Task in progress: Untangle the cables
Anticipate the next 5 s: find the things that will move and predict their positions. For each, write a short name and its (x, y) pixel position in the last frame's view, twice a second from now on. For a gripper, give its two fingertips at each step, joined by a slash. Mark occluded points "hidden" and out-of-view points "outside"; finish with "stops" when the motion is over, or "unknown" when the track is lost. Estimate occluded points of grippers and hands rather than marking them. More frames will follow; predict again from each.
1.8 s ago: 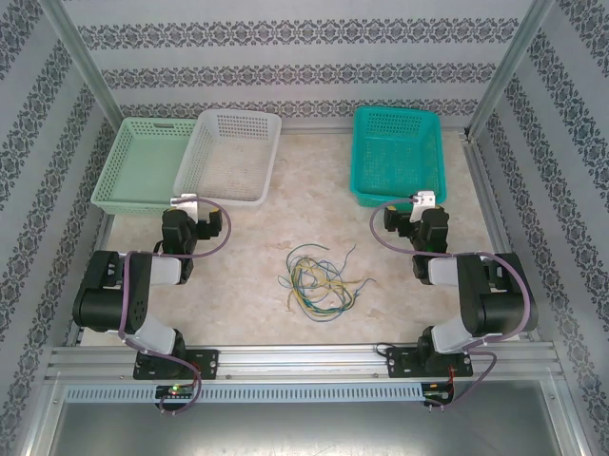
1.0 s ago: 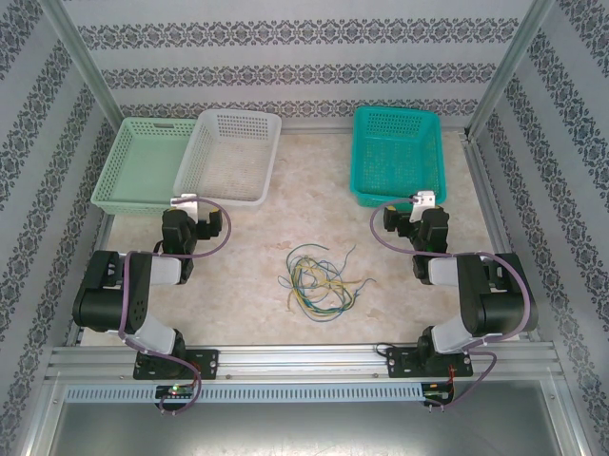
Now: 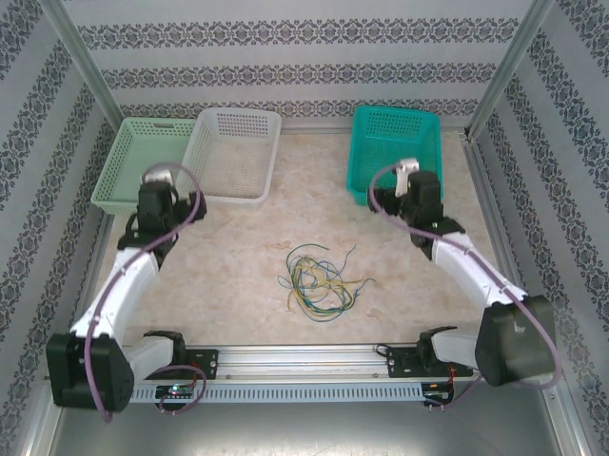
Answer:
light green basket: (147, 165) (146, 167) (148, 167) (158, 168) (164, 169) stops
white basket: (231, 157) (233, 156) (237, 155) (258, 153) (272, 155) (274, 160) (276, 165) stops
robot's left gripper: (161, 205)/(196, 198) (171, 168)/(198, 163) (186, 176)/(202, 173) (220, 179)/(235, 179) (238, 187)/(251, 188) (234, 197)/(248, 200) (220, 182)/(253, 187) (236, 229)/(265, 233) (234, 237)/(263, 241) stops
robot's right gripper: (374, 191)/(404, 188) (357, 168)/(381, 171) (346, 173)/(369, 175) (354, 179)/(362, 180) (348, 181)/(352, 181) (336, 183)/(352, 183) (341, 199)/(368, 191) (331, 276)/(351, 257) (326, 296)/(344, 273) (329, 296)/(343, 272) (332, 299)/(338, 274)

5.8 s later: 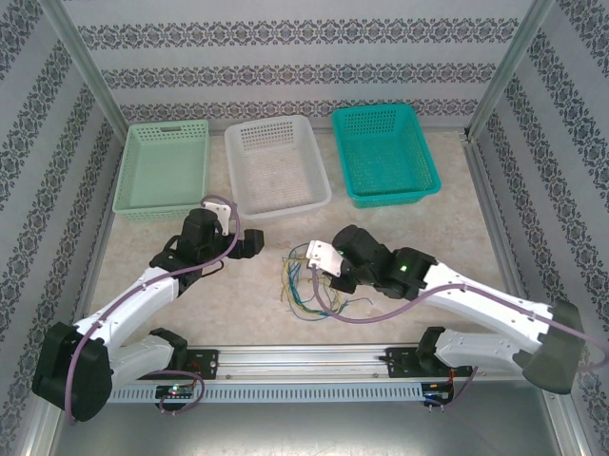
yellow cable: (311, 279) (314, 252) (322, 228) (322, 227) (332, 221) (347, 209) (362, 198) (350, 200) (348, 199) (350, 197) (352, 195)
yellow cable: (312, 288) (312, 275) (320, 253) (320, 250) (322, 250) (325, 248) (328, 246) (332, 244) stops
blue cable: (315, 287) (316, 273) (324, 255) (325, 252) (331, 249) (341, 245) (351, 241) stops
green cable: (319, 286) (319, 280) (324, 264) (326, 260) (333, 258) (345, 254) (357, 250) stops
robot's left gripper: (231, 231)/(261, 235) (234, 231)/(263, 235) (257, 226)/(282, 234) (279, 224)/(299, 232) (296, 218)/(306, 224) (295, 228)/(295, 228) (287, 237)/(287, 237) (273, 230)/(296, 245) (301, 213)/(320, 227) (327, 227)/(341, 238) (335, 238)/(348, 250)
robot's right gripper: (326, 266)/(326, 265) (333, 235)/(334, 235) (323, 224)/(323, 224) (328, 226)/(328, 226) (329, 225)/(329, 225) (358, 204)/(358, 204) (384, 192)/(384, 192) (364, 198)/(364, 198) (358, 199)/(358, 198) (362, 197)/(362, 197) (364, 195)/(365, 195)

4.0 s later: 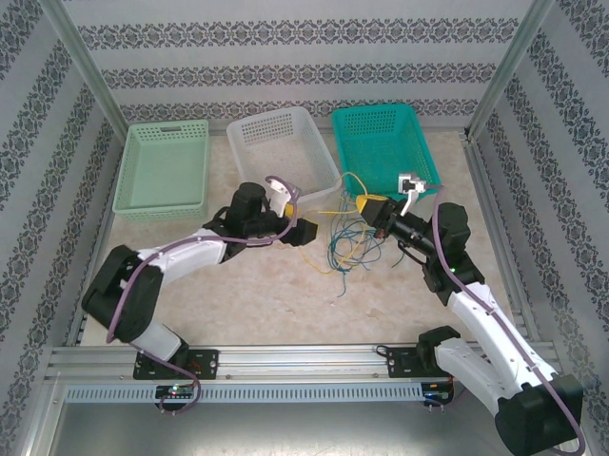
yellow cable: (348, 199) (350, 197) (352, 195) (351, 195) (353, 194) (364, 196) (370, 197) (368, 195) (356, 192) (348, 193) (340, 188)
robot's left gripper: (300, 212)/(319, 227) (327, 226)/(341, 238) (335, 238)/(348, 250) (341, 246)/(352, 257) (347, 251)/(349, 253) (330, 262)/(330, 262) (302, 265)/(302, 265) (287, 255)/(305, 264) (278, 213)/(307, 231) (309, 180)/(332, 200) (334, 184)/(334, 184)
robot's right gripper: (358, 198)/(358, 198) (362, 197)/(362, 197) (364, 195)/(365, 195) (363, 195)/(363, 195) (366, 194)/(366, 194) (387, 188)/(387, 188) (404, 188)/(404, 188) (389, 192)/(389, 192) (368, 180)/(368, 180) (362, 182)/(362, 182) (362, 182)/(372, 181)

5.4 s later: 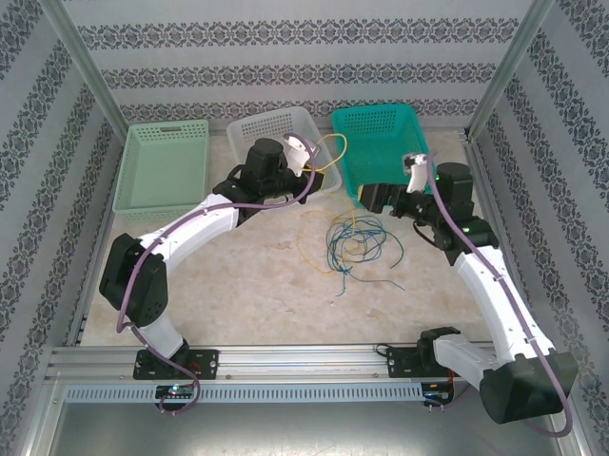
yellow cable: (332, 177) (325, 162) (310, 152) (310, 159) (303, 155) (295, 152) (303, 164) (315, 202) (321, 219) (324, 220) (326, 216)
blue cable: (356, 245) (356, 244) (353, 241) (353, 241) (350, 242) (346, 243) (340, 244) stops
robot's left gripper: (324, 175)/(324, 176) (313, 154)/(314, 154) (297, 141)/(297, 141) (295, 150)/(296, 150) (286, 147)/(286, 147) (275, 133)/(275, 133) (287, 147)/(287, 147) (313, 196)/(313, 196) (317, 216)/(317, 216) (316, 226)/(316, 226) (316, 231)/(316, 231)
robot's right gripper: (360, 190)/(384, 190) (343, 232)/(363, 231) (349, 239)/(353, 239) (322, 237)/(338, 236) (334, 244)/(334, 244) (339, 245)/(349, 246) (348, 213)/(367, 211) (340, 188)/(361, 169) (319, 190)/(333, 166) (317, 182)/(330, 160) (313, 174)/(317, 165)

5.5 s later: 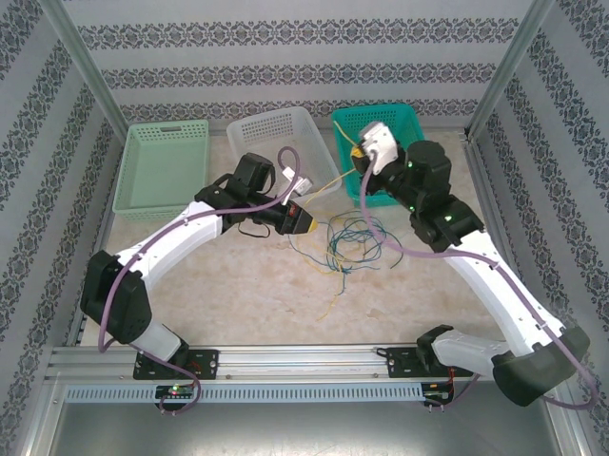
yellow cable: (328, 213) (333, 211) (346, 200) (388, 139) (376, 145) (366, 151) (362, 157) stops
robot's left gripper: (316, 226)/(317, 226) (315, 218)/(315, 218) (327, 214)/(327, 214) (367, 150)/(367, 150) (351, 142)/(351, 142) (340, 144)/(353, 143) (336, 143)/(362, 145) (292, 161)/(321, 169) (280, 203)/(298, 206) (276, 200)/(296, 204) (264, 220)/(281, 224)
robot's right gripper: (356, 149)/(356, 148) (369, 147)/(369, 147) (383, 121)/(400, 133) (406, 152)/(433, 163) (402, 180)/(423, 190) (401, 182)/(421, 193) (392, 187)/(413, 195) (339, 222)/(359, 220) (329, 226)/(347, 227) (330, 232)/(347, 233) (324, 247)/(341, 246)

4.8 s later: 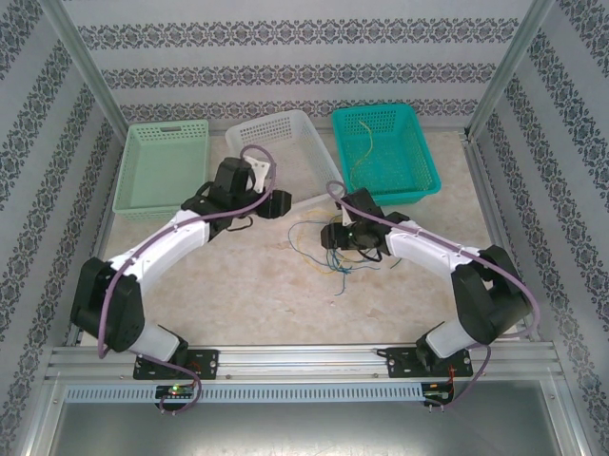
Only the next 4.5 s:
yellow cable: (333, 244) (334, 246) (342, 254) (349, 262) stops
blue cable: (340, 244) (340, 246) (346, 252) (353, 258) (353, 258) (353, 258) (353, 259) (355, 259) (357, 259) (364, 259)
green cable: (360, 248) (360, 250) (366, 258) (373, 266) (373, 266) (374, 265) (374, 265) (374, 264) (373, 264) (369, 262)
robot's left gripper: (270, 195)/(289, 200) (264, 232)/(281, 235) (270, 237)/(286, 239) (284, 238)/(297, 240) (294, 236)/(306, 238) (288, 243)/(300, 245) (282, 244)/(295, 246) (278, 238)/(291, 240) (280, 238)/(293, 240) (301, 249)/(313, 252)
robot's right gripper: (326, 239)/(342, 239) (328, 251)/(338, 250) (347, 262)/(347, 262) (349, 265)/(363, 262) (338, 245)/(356, 243) (325, 236)/(339, 229) (321, 236)/(331, 229) (328, 236)/(328, 236) (340, 226)/(340, 226) (363, 238)/(363, 238)

